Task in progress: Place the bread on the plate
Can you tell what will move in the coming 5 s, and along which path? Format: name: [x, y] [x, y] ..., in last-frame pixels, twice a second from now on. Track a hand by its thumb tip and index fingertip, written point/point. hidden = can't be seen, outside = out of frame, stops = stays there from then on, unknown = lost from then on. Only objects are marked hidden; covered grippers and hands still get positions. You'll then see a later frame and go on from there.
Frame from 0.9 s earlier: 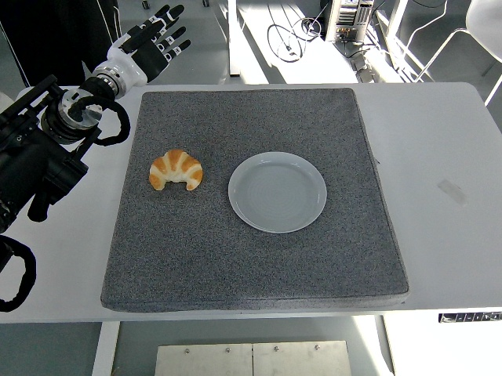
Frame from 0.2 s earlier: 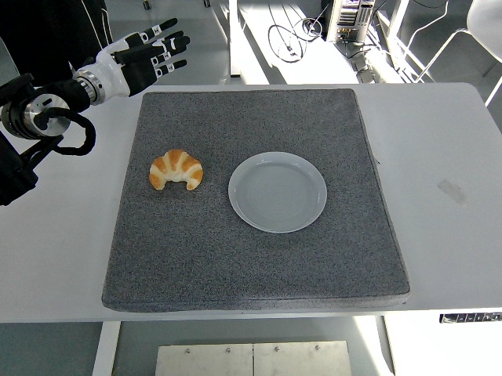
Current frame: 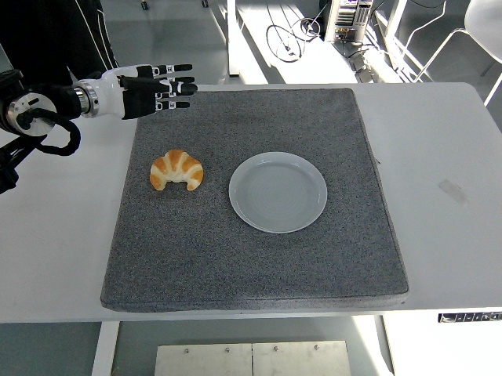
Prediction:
golden croissant: [176, 169] [176, 169] [176, 169] [176, 169] [176, 169] [176, 169] [176, 170] [178, 165] [191, 135] [222, 121] [272, 123]
black and white robot hand: [196, 89]/[191, 67] [178, 100]/[174, 79] [169, 110]/[169, 67] [169, 124]/[170, 77] [165, 144]/[176, 96] [162, 173]/[188, 124] [167, 188]/[193, 145] [173, 180]/[194, 151] [188, 147]/[206, 121] [219, 134]/[238, 106] [268, 136]/[292, 108]

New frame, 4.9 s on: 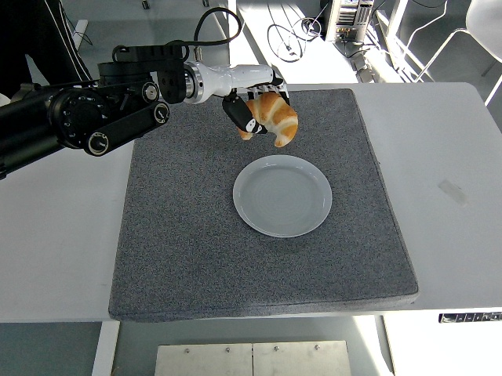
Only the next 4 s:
golden croissant: [269, 117] [282, 143] [288, 166] [273, 176] [273, 178] [275, 184] stops
black and white robot hand: [265, 131]/[289, 103] [277, 155]/[302, 129] [282, 177]/[308, 153] [268, 187]/[291, 163] [264, 191]/[293, 158] [289, 177]/[312, 123] [308, 100]/[306, 44] [257, 40]/[238, 18] [211, 17]/[194, 18]

